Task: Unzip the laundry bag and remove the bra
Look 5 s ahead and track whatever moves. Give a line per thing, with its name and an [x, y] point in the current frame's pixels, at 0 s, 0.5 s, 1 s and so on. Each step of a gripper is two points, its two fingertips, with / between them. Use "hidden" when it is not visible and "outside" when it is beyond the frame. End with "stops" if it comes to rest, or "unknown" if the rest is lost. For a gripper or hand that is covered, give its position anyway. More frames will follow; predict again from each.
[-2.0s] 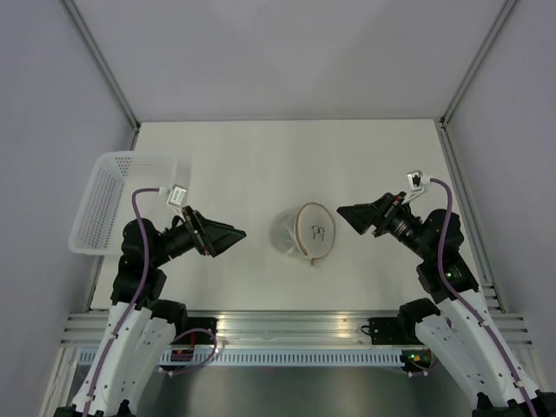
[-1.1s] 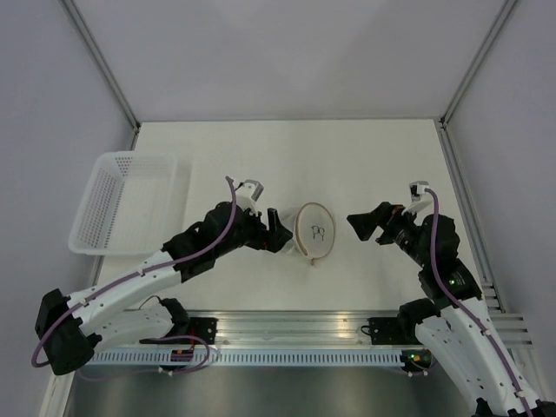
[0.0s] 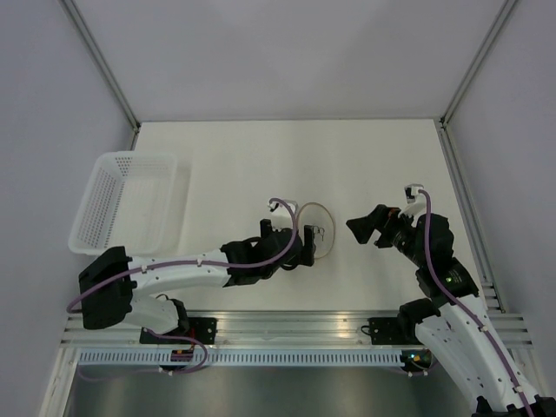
white mesh laundry bag: [301, 231] [305, 230] [297, 228] [292, 232] [295, 233] [291, 234] [287, 238] [301, 231] [309, 235] stops
robot's left gripper: [286, 242]/[314, 246] [300, 243]/[312, 243] [294, 234]/[294, 234] [289, 236]/[289, 236] [291, 236]/[291, 236] [287, 236]/[287, 236] [274, 243]/[274, 243] [294, 245]/[294, 245] [268, 229]/[290, 230] [275, 256]/[295, 250] [294, 247]/[294, 247]
robot's right gripper: [348, 221]/[371, 221] [349, 224]/[372, 224] [340, 238]/[359, 234] [317, 256]/[333, 249] [294, 262]/[311, 253] [305, 252]/[308, 251] [322, 247]/[322, 247] [340, 243]/[340, 243] [337, 247]/[337, 247] [300, 264]/[300, 264] [298, 266]/[298, 266]

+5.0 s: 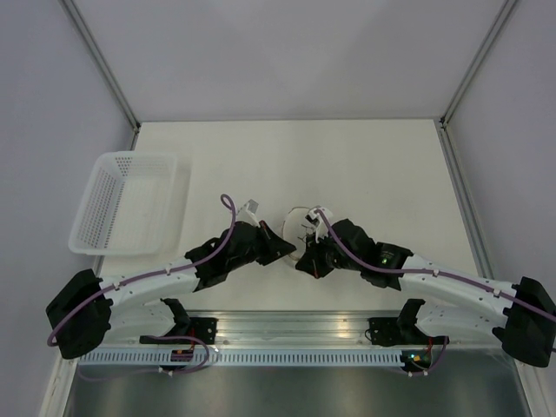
white mesh laundry bag: [307, 235] [307, 232] [307, 228] [304, 226] [300, 229] [296, 232] [302, 227] [310, 224] [308, 228] [307, 234] [304, 230]
robot's left gripper: [293, 247]/[294, 247] [283, 242]/[283, 242] [286, 219]/[296, 217] [268, 242]/[287, 235] [294, 244]/[294, 244] [285, 240]/[285, 240] [292, 240]/[292, 240] [284, 219]/[307, 220] [273, 248]/[292, 241] [295, 245]/[295, 245] [293, 239]/[293, 239]
robot's right gripper: [297, 266]/[297, 266] [327, 258]/[327, 258] [334, 242]/[334, 242] [311, 260]/[311, 260] [296, 263]/[296, 263] [322, 259]/[322, 259] [336, 246]/[336, 246] [336, 249]/[336, 249] [304, 265]/[304, 265] [311, 267]/[311, 267] [333, 250]/[333, 250]

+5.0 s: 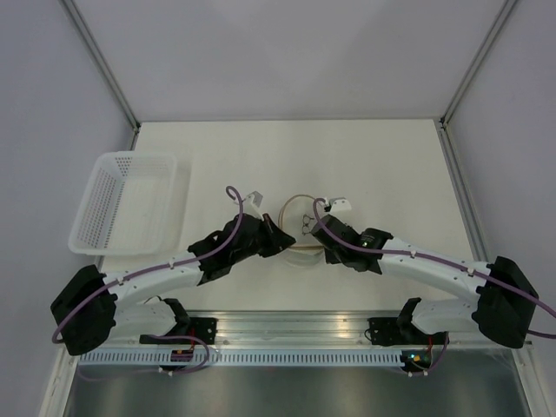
white mesh laundry bag: [304, 230] [308, 231] [310, 232] [311, 233] [313, 236] [312, 240] [311, 243] [311, 247] [313, 253] [317, 254] [320, 257]
robot's left gripper: [293, 239]/[293, 239] [271, 236]/[292, 230] [281, 233]/[298, 230] [296, 234]/[296, 234] [297, 233]/[297, 233] [289, 242]/[289, 242] [289, 241]/[289, 241] [288, 241]/[288, 241] [282, 245]/[282, 245] stops
robot's right gripper: [333, 250]/[333, 250] [348, 253]/[348, 253] [346, 256]/[346, 256] [325, 255]/[346, 252] [309, 238]/[336, 234] [311, 215]/[340, 215] [292, 228]/[319, 223] [312, 228]/[342, 225] [357, 223]/[390, 226] [358, 229]/[360, 229] [306, 243]/[326, 240]

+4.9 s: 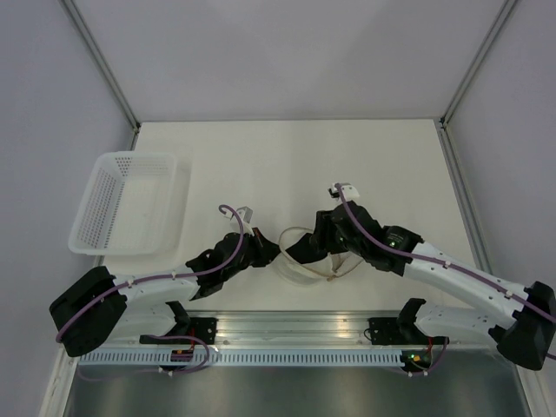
white mesh laundry bag: [318, 255] [330, 266] [332, 268] [329, 267] [320, 257] [314, 249] stops
black bra: [308, 249] [308, 250] [308, 252] [305, 251] [299, 256] [290, 251] [298, 247] [294, 255] [293, 252] [300, 246] [298, 243]
robot's left gripper: [281, 247]/[281, 247] [282, 247]/[282, 247] [283, 249]/[283, 249] [283, 252]/[283, 252] [282, 249]/[282, 249] [275, 249]/[284, 247] [254, 228]/[267, 226] [275, 239]/[279, 243] [275, 236]/[268, 242] [281, 238]/[274, 241] [288, 242]/[282, 241]
robot's right gripper: [311, 239]/[328, 237] [301, 254]/[320, 251] [300, 255]/[314, 252] [301, 252]/[301, 252] [294, 252]/[294, 252] [299, 248]/[299, 248] [307, 243]/[307, 243] [299, 244]/[299, 244] [304, 245]/[304, 245] [307, 243]/[307, 243] [302, 240]/[302, 240]

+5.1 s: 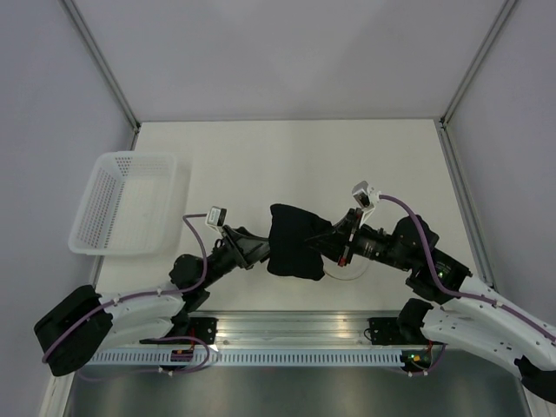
black bra: [298, 242] [304, 240] [300, 244] [299, 249] [289, 249] [235, 209] [153, 192] [136, 198] [135, 212] [128, 219] [127, 223]
robot's left gripper: [286, 241]/[280, 241] [272, 230]/[258, 244] [270, 221]/[276, 227] [292, 229]/[294, 238] [288, 229]/[288, 229] [220, 180]/[220, 180] [129, 160]/[129, 160] [111, 165]/[111, 165] [124, 200]/[124, 200] [122, 237]/[132, 210] [154, 234]/[166, 207]
robot's right gripper: [304, 240]/[304, 240] [313, 238]/[313, 238] [308, 240]/[308, 240] [301, 240]/[301, 240] [300, 246]/[308, 231] [309, 243]/[325, 224] [297, 248]/[313, 230] [292, 252]/[307, 234] [294, 257]/[310, 240] [293, 260]/[308, 242] [301, 250]/[320, 237]

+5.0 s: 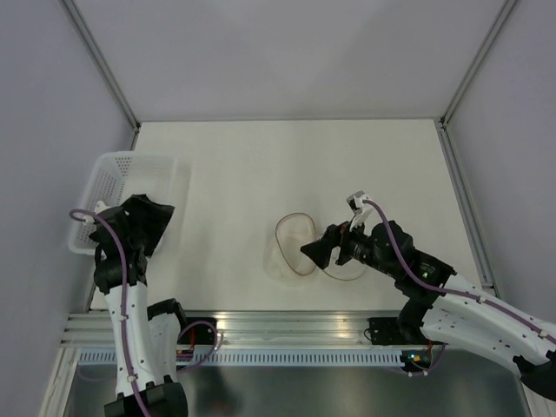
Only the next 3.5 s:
white mesh laundry bag: [314, 249] [314, 249] [314, 250] [310, 251] [300, 253] [286, 254] stops
robot's left gripper: [158, 234]/[171, 208] [209, 235]/[223, 227] [245, 245]/[262, 246] [247, 240]/[266, 241] [236, 238]/[257, 236] [227, 247]/[250, 241] [224, 246]/[246, 237] [220, 246]/[242, 237]
robot's right gripper: [302, 247]/[323, 236] [340, 239]/[368, 251] [350, 261]/[371, 273] [360, 264]/[360, 264] [330, 207]/[330, 207] [273, 260]/[273, 260] [262, 271]/[284, 246] [271, 281]/[291, 258]

